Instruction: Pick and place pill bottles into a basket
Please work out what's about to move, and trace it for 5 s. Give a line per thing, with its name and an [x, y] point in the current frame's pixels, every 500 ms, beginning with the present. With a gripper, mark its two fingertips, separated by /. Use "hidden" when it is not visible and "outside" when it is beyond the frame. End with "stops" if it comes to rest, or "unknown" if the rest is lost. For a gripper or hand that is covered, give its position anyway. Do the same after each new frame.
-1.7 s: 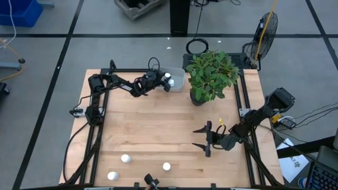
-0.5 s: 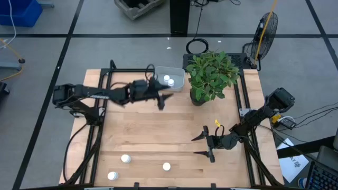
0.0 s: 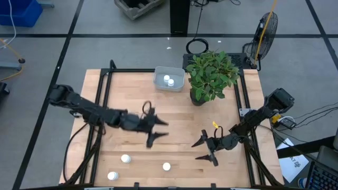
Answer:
white pill bottle: [166, 167] [166, 167] [166, 167] [166, 167] [166, 167] [166, 167] [166, 167] [166, 167] [167, 166] [168, 160] [169, 130]
robot's left gripper: [169, 126]/[169, 135] [163, 147]/[163, 156] [163, 151]/[163, 160] [162, 153]/[162, 162] [164, 156]/[164, 165] [164, 157]/[164, 170] [165, 156]/[166, 169] [169, 159]/[169, 172] [169, 160]/[169, 170] [171, 159]/[171, 165] [171, 126]/[173, 132]
robot's right gripper: [195, 158]/[192, 147] [199, 150]/[197, 141] [210, 136]/[210, 136] [215, 135]/[215, 135] stops

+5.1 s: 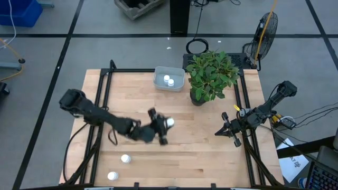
white pill bottle: [170, 123] [171, 90] [173, 70] [175, 70] [174, 72] [173, 73] [174, 76] stops
robot's left gripper: [172, 117]/[174, 123] [170, 74]/[174, 79] [175, 65]/[178, 69] [174, 67]/[177, 71] [173, 70]/[176, 73] [173, 71]/[175, 74] [174, 73]/[177, 77] [174, 73]/[177, 77] [176, 78]/[178, 82] [163, 125]/[165, 133] [133, 139]/[138, 151]

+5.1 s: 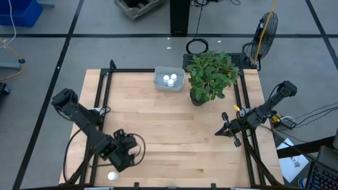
white pill bottle: hidden hidden [126, 158] [126, 158] [125, 158] [128, 156] [140, 139] [150, 115] [155, 88] [158, 73] hidden
robot's left gripper: [131, 142]/[135, 154] [123, 148]/[127, 161] [122, 149]/[127, 161] [123, 151]/[128, 163] [124, 152]/[129, 162] [129, 152]/[131, 157] [139, 137]/[142, 142] [151, 110]/[154, 115] [157, 83]/[160, 87] [159, 68]/[162, 72] [159, 68]/[162, 72]

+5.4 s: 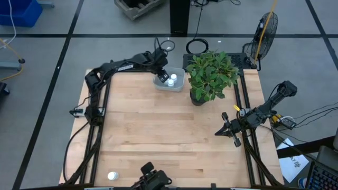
white pill bottle: [113, 176] [113, 176] [113, 176] [113, 176] [113, 176] [113, 176] [113, 176] [113, 176] [116, 170] [132, 143] [147, 115]
robot's left gripper: [161, 70]/[164, 74] [160, 71]/[164, 75] [158, 70]/[162, 75] [146, 105]/[149, 112] [125, 150]/[133, 160] [109, 167]/[118, 178] [105, 171]/[114, 180] [108, 172]/[115, 180] [111, 173]/[115, 178] [123, 155]/[127, 160] [141, 114]/[144, 119]

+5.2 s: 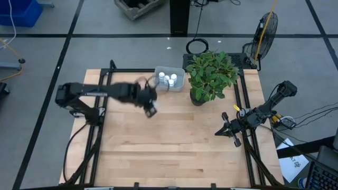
white pill bottle: [153, 104] hidden hidden hidden hidden [162, 83] stops
robot's left gripper: [149, 101]/[152, 105] [157, 77]/[160, 81] [158, 74]/[161, 78] [157, 76]/[160, 80] [157, 77]/[160, 81] [159, 77]/[163, 82] [154, 80]/[156, 84] [175, 103]/[175, 103] [166, 130]/[166, 131] [147, 125]/[146, 127] [138, 123]/[137, 125]
robot's right gripper: [215, 135]/[215, 135] [215, 135]/[215, 135] [215, 135]/[215, 135] [215, 135]/[215, 135] [215, 135]/[215, 135] [215, 135]/[215, 135] [215, 135]/[215, 135] [215, 135]/[215, 135] [215, 135]/[215, 135] [217, 133]/[217, 133] [222, 127]/[222, 127]

